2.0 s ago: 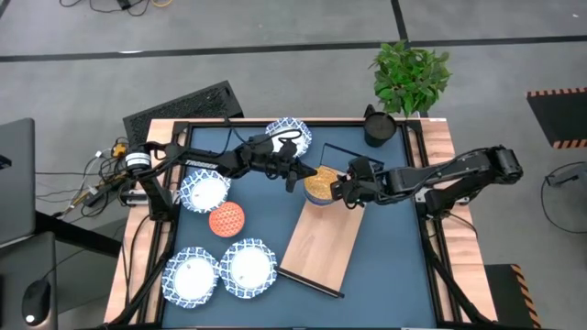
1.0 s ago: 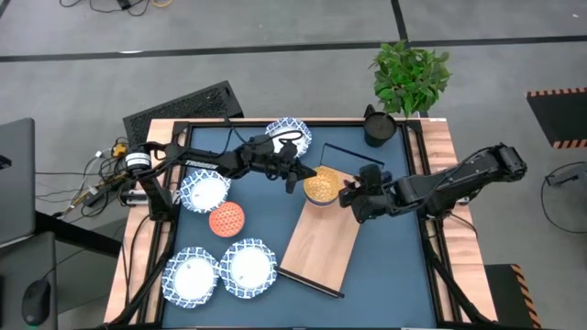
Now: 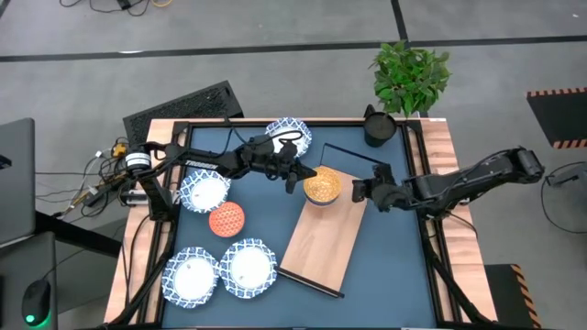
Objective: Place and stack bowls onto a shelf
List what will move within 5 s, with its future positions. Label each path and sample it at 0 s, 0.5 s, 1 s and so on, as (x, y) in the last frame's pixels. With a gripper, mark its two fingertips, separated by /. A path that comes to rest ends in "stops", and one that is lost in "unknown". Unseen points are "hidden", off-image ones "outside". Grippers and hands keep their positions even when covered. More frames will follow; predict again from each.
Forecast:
robot's right gripper: (352, 181)/(353, 181) (346, 180)/(347, 179) (341, 182)/(342, 182) stops

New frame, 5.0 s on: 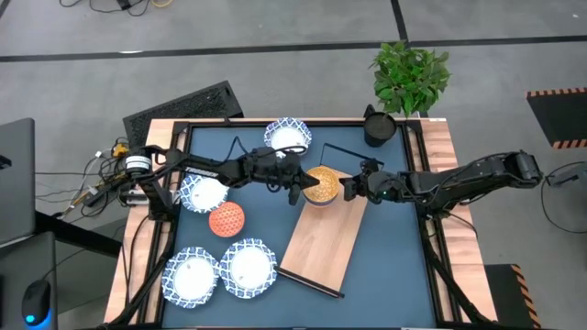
robot's left gripper: (320, 182)/(320, 182) (320, 182)/(320, 182) (320, 183)/(320, 183) (320, 183)/(320, 183) (320, 182)/(320, 182) (315, 171)/(315, 171) (311, 168)/(311, 168) (300, 182)/(300, 182) stops

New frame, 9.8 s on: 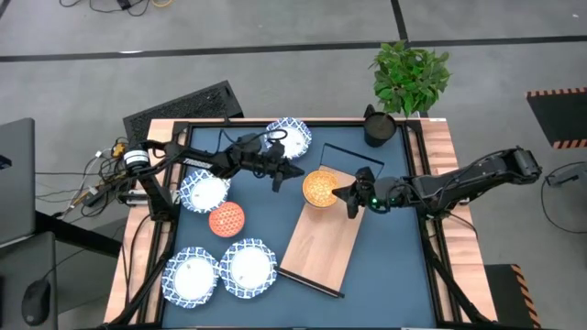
robot's right gripper: (332, 192)/(333, 191) (332, 191)/(333, 191) (332, 191)/(333, 191) (332, 191)/(332, 191) (333, 193)/(333, 193) (330, 194)/(331, 193) (328, 181)/(328, 180) (325, 168)/(325, 168) (314, 174)/(315, 174) stops

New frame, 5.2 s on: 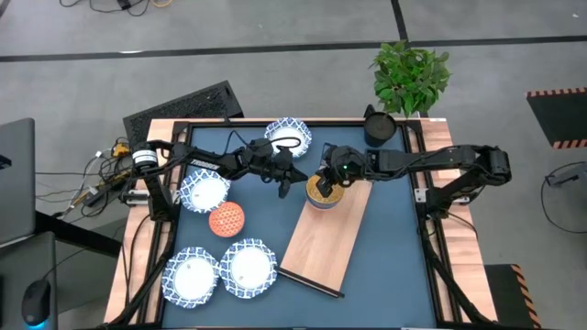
robot's left gripper: (309, 178)/(309, 178) (310, 179)/(310, 179) (312, 171)/(312, 171) (312, 173)/(312, 173) (317, 175)/(317, 175) (317, 174)/(317, 174) (317, 174)/(317, 174) (317, 175)/(317, 175) (316, 165)/(316, 165) (317, 172)/(317, 172) (317, 174)/(317, 174)
robot's right gripper: (316, 174)/(317, 174) (317, 175)/(317, 174) (317, 175)/(317, 174) (317, 175)/(317, 174) (317, 175)/(318, 175) (320, 185)/(320, 184) (325, 194)/(326, 193) (324, 197)/(325, 197) (327, 202)/(328, 201) stops

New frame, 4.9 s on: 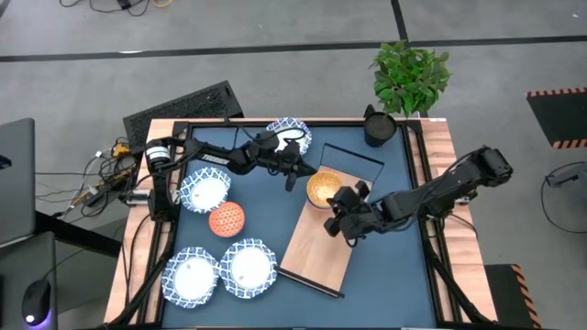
red patterned bowl: (227, 219) (227, 219) (227, 219) (227, 219) (227, 219) (227, 219) (227, 219) (227, 219) (227, 219) (227, 215) (249, 201)
robot's left gripper: (317, 173)/(317, 173) (317, 176)/(317, 176) (316, 178)/(316, 178) (316, 179)/(316, 179) (312, 171)/(312, 171) (265, 172)/(265, 173) (244, 187)/(242, 195) (241, 194)/(238, 200) (232, 205)/(229, 210) (236, 200)/(235, 200) (247, 185)/(247, 185)
robot's right gripper: (327, 201)/(328, 201) (325, 199)/(325, 198) (332, 200)/(332, 200) (332, 202)/(333, 201) (329, 198)/(330, 197) (334, 197)/(335, 196) stops

